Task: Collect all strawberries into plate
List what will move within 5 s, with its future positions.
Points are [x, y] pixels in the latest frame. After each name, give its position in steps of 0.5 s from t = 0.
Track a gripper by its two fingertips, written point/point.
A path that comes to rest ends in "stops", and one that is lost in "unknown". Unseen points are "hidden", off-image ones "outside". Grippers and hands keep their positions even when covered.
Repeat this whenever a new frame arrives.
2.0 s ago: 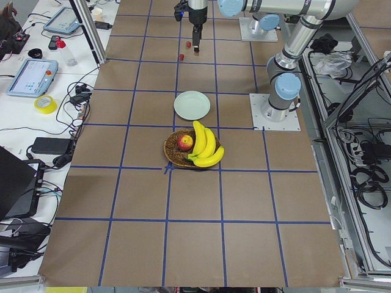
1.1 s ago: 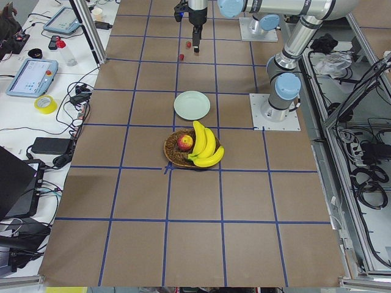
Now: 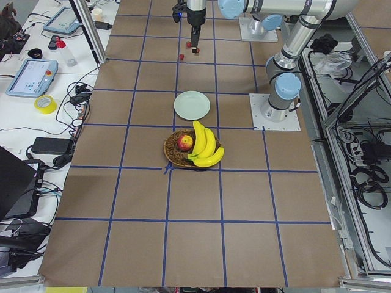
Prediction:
red strawberry: [181, 57] [181, 57] [181, 57] [182, 59] [184, 61] [185, 64] [191, 70] stops
robot's right gripper: [180, 1]/outside [180, 36]/[184, 28] [181, 54]/[185, 46] [180, 61]/[184, 54] [180, 60]/[182, 57] [186, 67]/[188, 64] [190, 73]/[192, 70] [185, 61]/[189, 53] [189, 50]/[195, 41] [194, 54]/[199, 46] [196, 54]/[199, 49]

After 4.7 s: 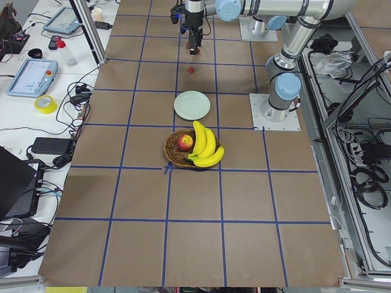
red strawberry: [189, 44] [189, 44] [189, 44] [189, 44] hidden hidden hidden hidden hidden hidden [187, 63]
red strawberry: [197, 50] [198, 55] [198, 60] [198, 65] stops
robot's right gripper: [195, 55]/[200, 47] [196, 53]/[197, 50] [195, 60]/[197, 57] [198, 69]/[200, 67] [191, 61]/[196, 55] [185, 46]/[188, 38] [190, 47]/[192, 40] [190, 50]/[192, 44] [189, 47]/[190, 45] [186, 56]/[188, 53] [189, 68]/[190, 65]

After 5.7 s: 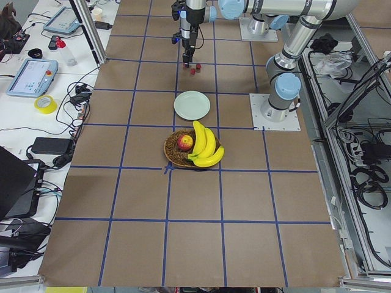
robot's left gripper: [192, 52]/[194, 40] [192, 52]/[193, 40] [189, 53]/[190, 42] [190, 56]/[191, 44] [190, 58]/[189, 46] [188, 58]/[187, 47] [188, 58]/[188, 47] [192, 62]/[192, 51] [196, 67]/[196, 56] [197, 70]/[197, 59] [196, 72]/[195, 61]
robot's right gripper: [187, 67]/[190, 62] [182, 47]/[186, 40] [184, 16]/[186, 8] outside outside outside outside stops

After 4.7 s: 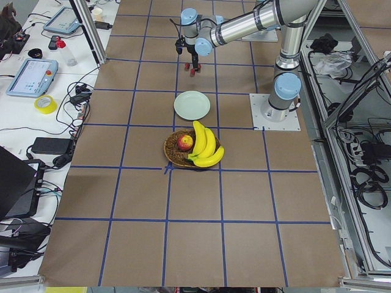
red strawberry: [193, 71] [193, 71] [193, 71] [193, 71] [193, 72] [190, 79] [188, 86] [185, 93] [187, 97] [189, 100] [190, 103]
robot's left gripper: [197, 71]/[196, 60] [196, 72]/[194, 61] [196, 75]/[194, 65] [197, 76]/[194, 67] [197, 77]/[195, 69] [195, 74]/[194, 71] [192, 75]/[192, 72] [190, 91]/[189, 89] [193, 99]/[191, 95] [190, 95]/[187, 85] [182, 80]/[179, 68]

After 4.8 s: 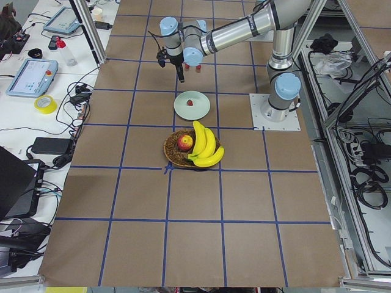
red strawberry: [187, 65] [187, 65] [187, 65] [186, 65] [185, 65] [185, 65] hidden hidden hidden [202, 106] [203, 107]
robot's left gripper: [184, 84]/[182, 73] [182, 75]/[177, 64] [185, 70]/[176, 61] [189, 70]/[179, 63] [188, 68]/[183, 64] [185, 71]/[182, 68] [187, 83]/[185, 80] [193, 96]/[191, 93] [196, 102]/[194, 96] [194, 92]/[189, 83] [200, 71]/[191, 64]

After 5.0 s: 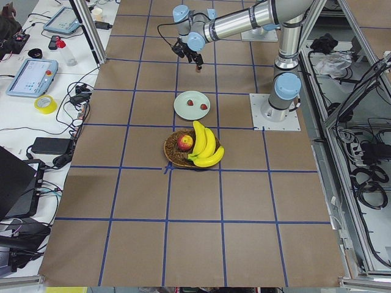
robot's left gripper: [199, 72]/[191, 65] [203, 64]/[193, 58] [205, 67]/[195, 61] [204, 70]/[194, 64] [200, 69]/[195, 66] [193, 68]/[189, 65] [191, 77]/[188, 73] [196, 95]/[194, 91] [199, 100]/[196, 93] [189, 83]/[185, 72] [184, 54]/[181, 42]

